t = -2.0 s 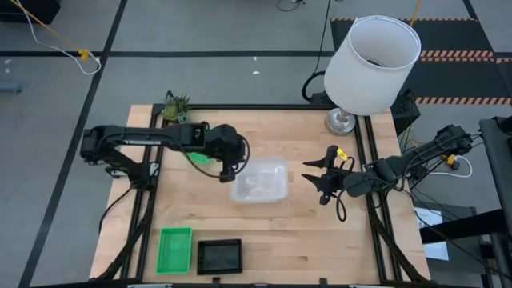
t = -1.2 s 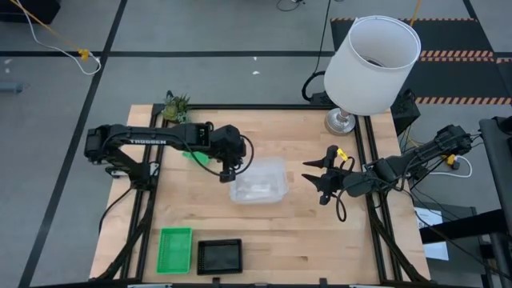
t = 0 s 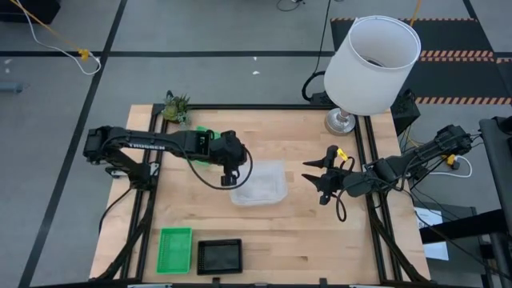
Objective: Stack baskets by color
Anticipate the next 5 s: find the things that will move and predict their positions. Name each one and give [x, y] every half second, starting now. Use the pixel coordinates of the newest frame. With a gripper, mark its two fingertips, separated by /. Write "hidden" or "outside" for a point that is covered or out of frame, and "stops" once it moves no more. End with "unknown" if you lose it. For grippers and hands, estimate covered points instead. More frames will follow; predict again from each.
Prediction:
green plastic basket: [202, 146] [202, 146] [202, 146] [202, 146] [202, 146] [202, 146] [202, 146] [202, 146] [202, 146] [200, 146] [193, 154]
robot's left gripper: [244, 159]/[244, 163] [246, 160]/[246, 160] [247, 160]/[247, 160] [247, 164]/[247, 166] [243, 161]/[244, 168] [223, 150]/[226, 155] [203, 152]/[207, 156] [199, 155]/[203, 160] [199, 157]/[199, 163] [200, 157]/[200, 163] [199, 168]/[199, 169]

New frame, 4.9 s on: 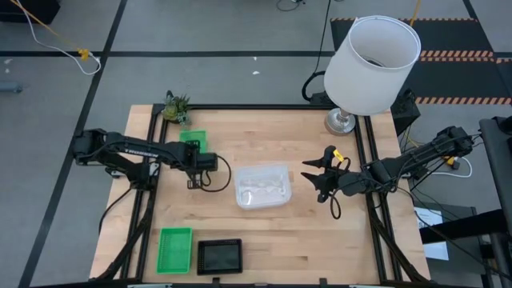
green plastic basket: [193, 149] [194, 174] [190, 218] [183, 241] [174, 244] stops
robot's left gripper: [200, 165]/[200, 166] [198, 185]/[198, 186] [189, 231]/[189, 231] [187, 265]/[187, 265] [178, 268]/[178, 268] [174, 261]/[174, 264] [180, 254]/[181, 262] [232, 205]/[232, 206] [246, 168]/[246, 168] [227, 154]/[227, 154] [217, 160]/[217, 160]
robot's right gripper: [301, 171]/[303, 162] [301, 172]/[303, 162] [302, 178]/[303, 168] [301, 180]/[302, 170] [299, 179]/[301, 169] [299, 179]/[301, 169] [299, 179]/[301, 169] [304, 180]/[304, 177] [314, 175]/[314, 174] [314, 170]/[314, 170] [311, 166]/[311, 166]

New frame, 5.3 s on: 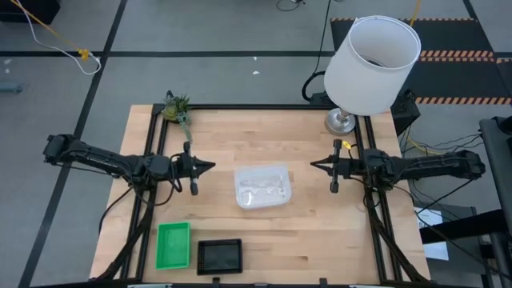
robot's left gripper: [216, 164]/[216, 165] [210, 167]/[210, 168] [205, 168]/[205, 168] [203, 166]/[203, 166] [203, 165]/[203, 166] [203, 166]/[203, 166] [198, 163]/[198, 163] stops
robot's right gripper: [310, 163]/[310, 163] [310, 168]/[310, 168] [311, 170]/[311, 170] [314, 169]/[314, 169] [321, 167]/[321, 167] stops

